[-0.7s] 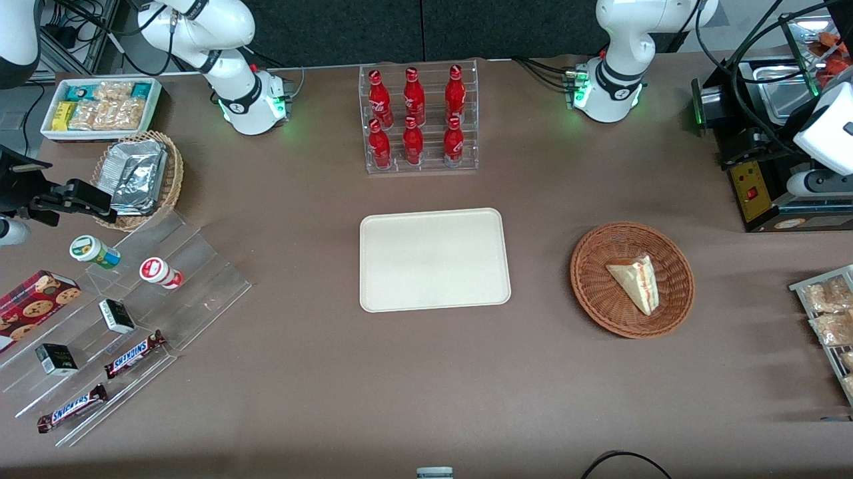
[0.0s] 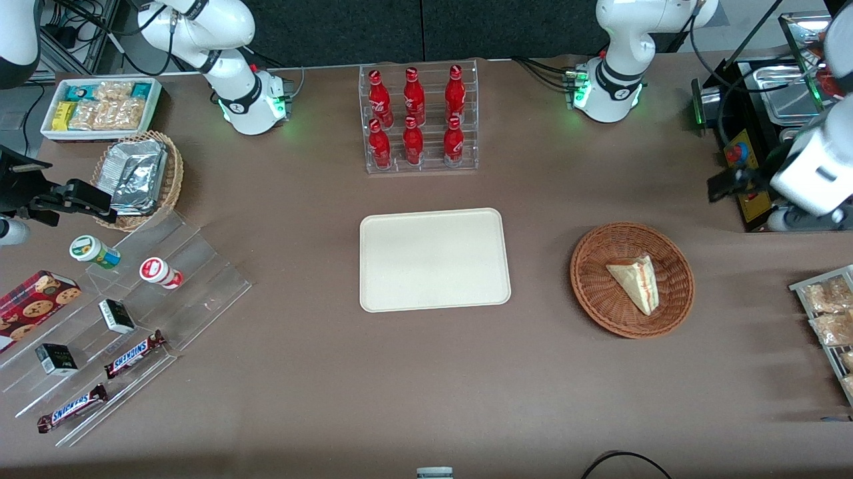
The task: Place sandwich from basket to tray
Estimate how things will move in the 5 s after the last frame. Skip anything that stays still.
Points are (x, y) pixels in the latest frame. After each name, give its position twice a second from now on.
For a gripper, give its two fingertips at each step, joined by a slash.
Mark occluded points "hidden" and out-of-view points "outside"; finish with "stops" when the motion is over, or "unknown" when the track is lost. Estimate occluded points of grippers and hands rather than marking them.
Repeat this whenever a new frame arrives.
triangular sandwich: (637, 282) (637, 282) (637, 282) (637, 282) (637, 282) (644, 274) (625, 261) (538, 260) (465, 263) (435, 267) (429, 262)
gripper: (712, 199)/(768, 195) (671, 264)/(709, 246) (643, 280)/(671, 258) (628, 286)/(656, 266) (621, 282)/(644, 266) (641, 264)/(652, 258) (624, 242)/(633, 240) (534, 235)/(542, 234) (459, 244)/(467, 242) (430, 252)/(437, 251) (427, 249)/(433, 248)

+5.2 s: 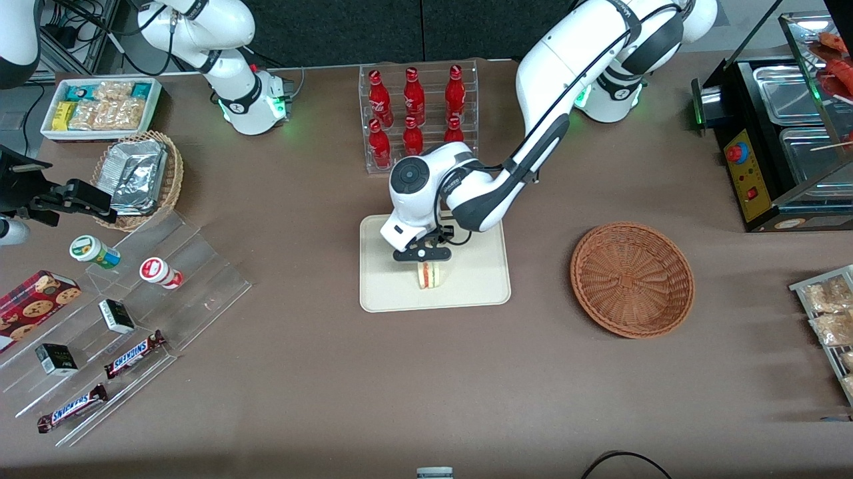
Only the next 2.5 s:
gripper: (423, 247)/(434, 246) (425, 252)/(460, 247) (491, 244)/(534, 227) (606, 226)/(658, 214) (703, 190)/(762, 187) (724, 168)/(784, 170)

